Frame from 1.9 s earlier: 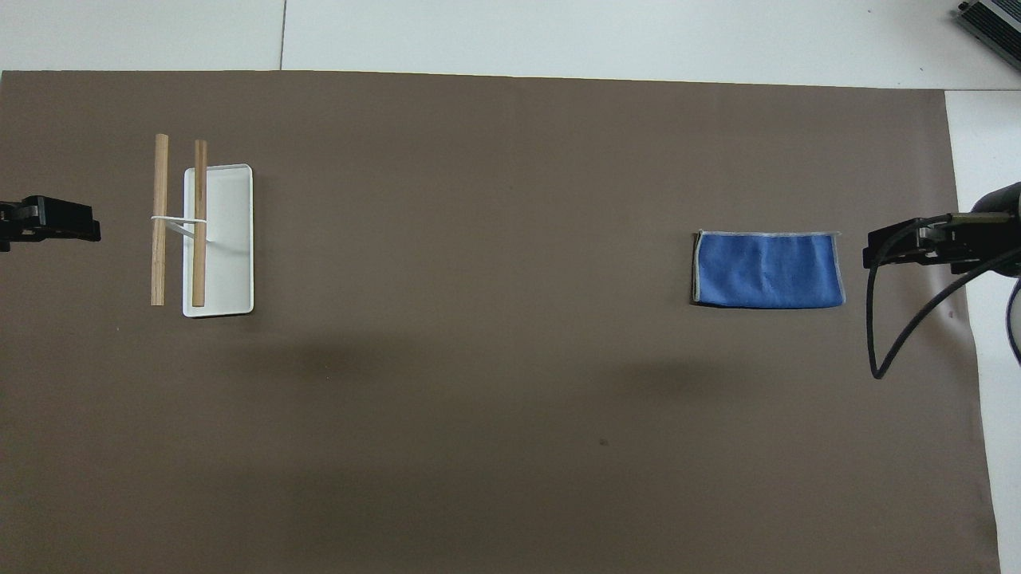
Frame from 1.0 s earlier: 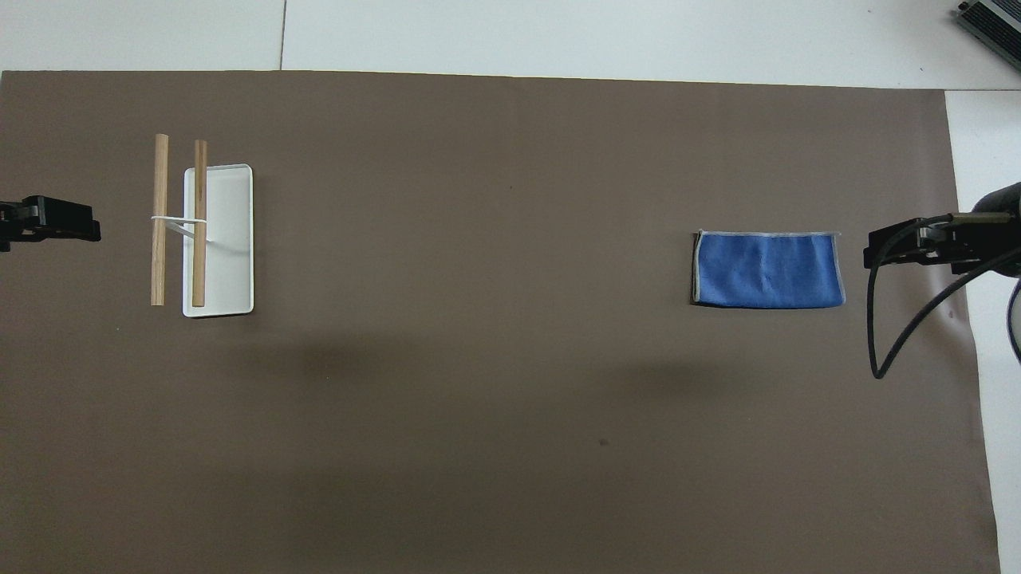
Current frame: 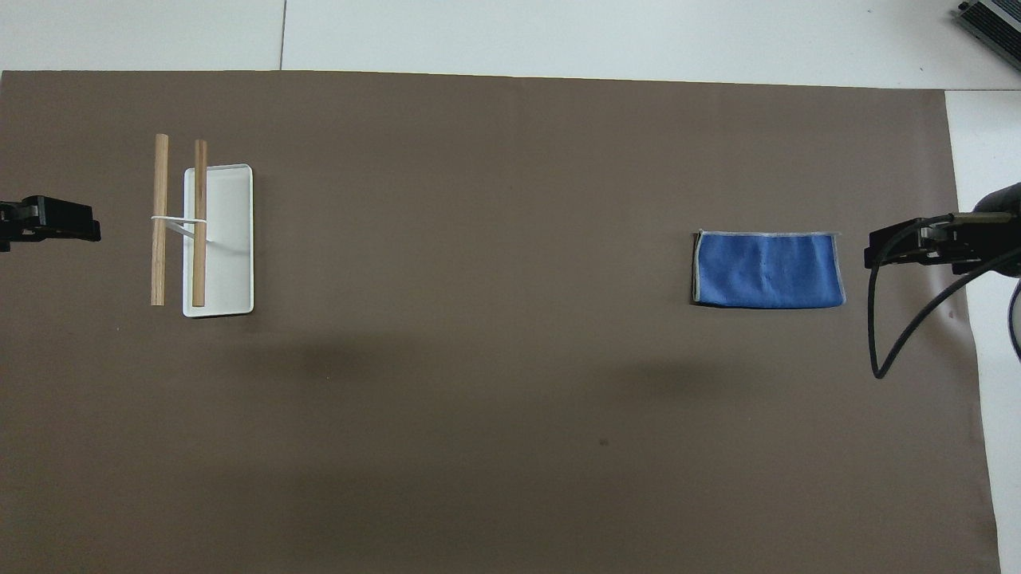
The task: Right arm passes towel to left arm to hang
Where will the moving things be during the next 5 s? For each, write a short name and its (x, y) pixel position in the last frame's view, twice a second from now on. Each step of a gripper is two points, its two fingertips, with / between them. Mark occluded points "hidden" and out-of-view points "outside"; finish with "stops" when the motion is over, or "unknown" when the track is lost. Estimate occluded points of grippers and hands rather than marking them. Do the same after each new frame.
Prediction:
blue towel: (769, 269) (769, 269) (769, 269) (769, 269) (769, 269) (769, 269) (769, 269) (769, 269) (769, 269) (768, 266) (753, 257)
robot's right gripper: (954, 264)/(871, 259) (955, 264)/(872, 258) (934, 250)/(855, 244) (885, 253)/(816, 249) (858, 242)/(796, 240) (837, 240)/(779, 238) (804, 238)/(748, 239) (792, 258)/(738, 260) (788, 264)/(735, 267) (780, 262)/(743, 264) (761, 255)/(759, 255)

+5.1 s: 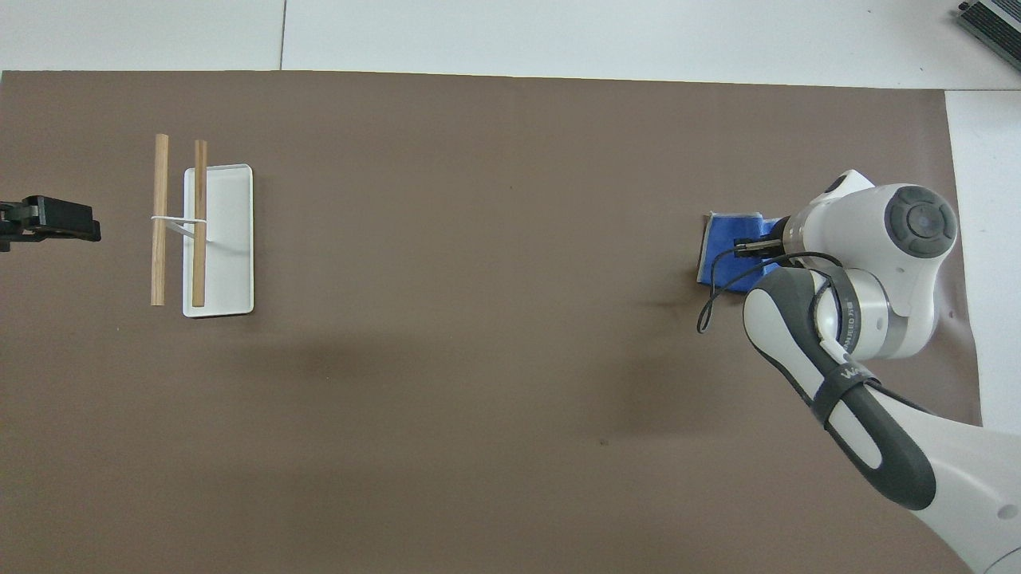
blue towel: (747, 254) (673, 229) (581, 225) (514, 214) (479, 194) (468, 192) stops
robot's left gripper: (90, 231)/(4, 241) (90, 231)/(4, 241) (90, 231)/(4, 241) (90, 231)/(4, 241) (96, 234)/(11, 244) (166, 222)/(109, 258) (305, 191)/(283, 254) (401, 204)/(390, 267) (421, 193)/(420, 257) (421, 170)/(426, 236) (426, 154)/(434, 220)
robot's right gripper: (753, 249)/(751, 249) (684, 223)/(682, 223) (591, 220)/(589, 220) (522, 211)/(519, 211) (494, 192)/(491, 191) (484, 192)/(482, 191) stops

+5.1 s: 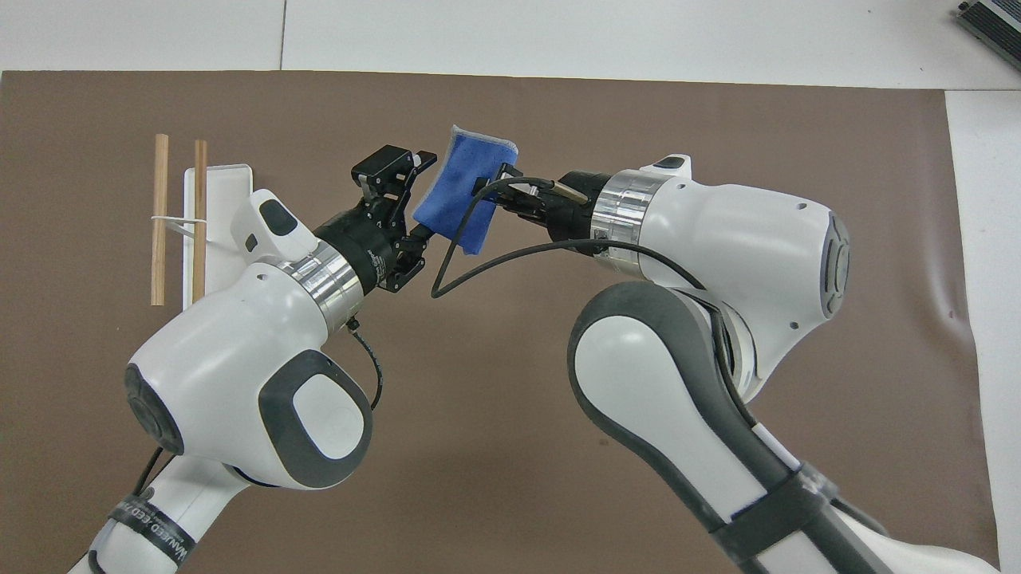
blue towel: (466, 188) (469, 187) (473, 192) (439, 220) (323, 202) (205, 204) (168, 202) (171, 207) (179, 212) (187, 215) (195, 217)
robot's left gripper: (427, 154)/(434, 218) (436, 169)/(440, 206) (439, 198)/(439, 200) (412, 193)/(412, 195) (293, 167)/(294, 169) (140, 164)/(140, 165) (59, 174)/(59, 175) (81, 202)/(82, 204) (97, 225)/(98, 226) (110, 243)/(110, 244) (98, 222)/(110, 265)
robot's right gripper: (482, 190)/(479, 188) (484, 188)/(482, 187) (484, 188)/(482, 186) (501, 195)/(473, 178) (577, 235)/(529, 207) (700, 262)/(638, 251) (777, 262)/(706, 254) (824, 254)/(747, 248) (904, 258)/(819, 249) (945, 261)/(856, 249) (966, 279)/(877, 268)

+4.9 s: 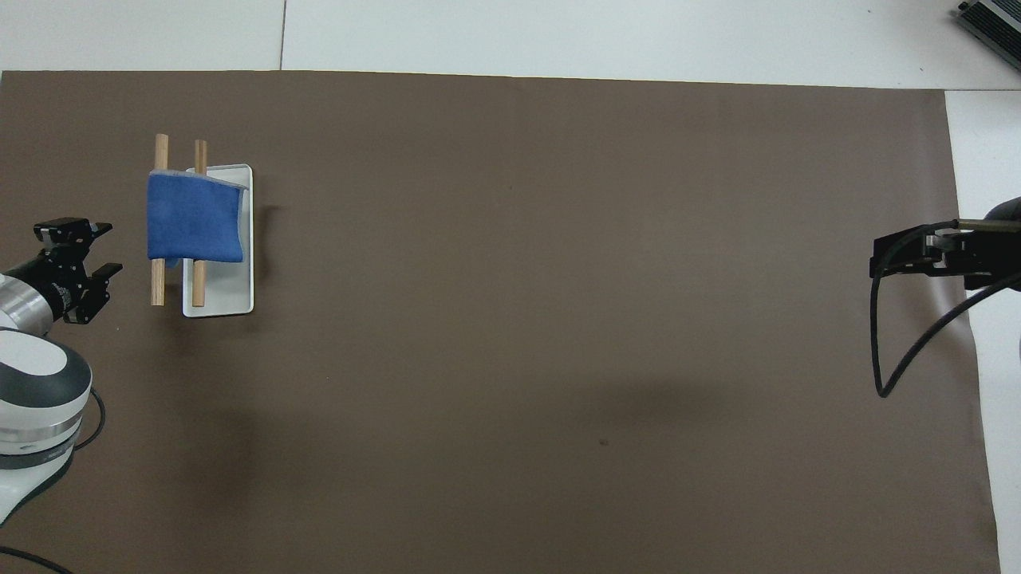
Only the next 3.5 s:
robot's left gripper: (101, 226)/(111, 261) (101, 212)/(110, 256) (59, 215)/(45, 257) outside (88, 257)/(30, 285) (43, 276)/outside (51, 271)/outside (77, 273)/outside
robot's right gripper: (966, 279)/(877, 268) (962, 278)/(873, 268) (949, 277)/(859, 268) (944, 284)/(855, 276) (924, 284)/(839, 278) (932, 284)/(846, 278) (935, 283)/(848, 278) (943, 284)/(856, 277)

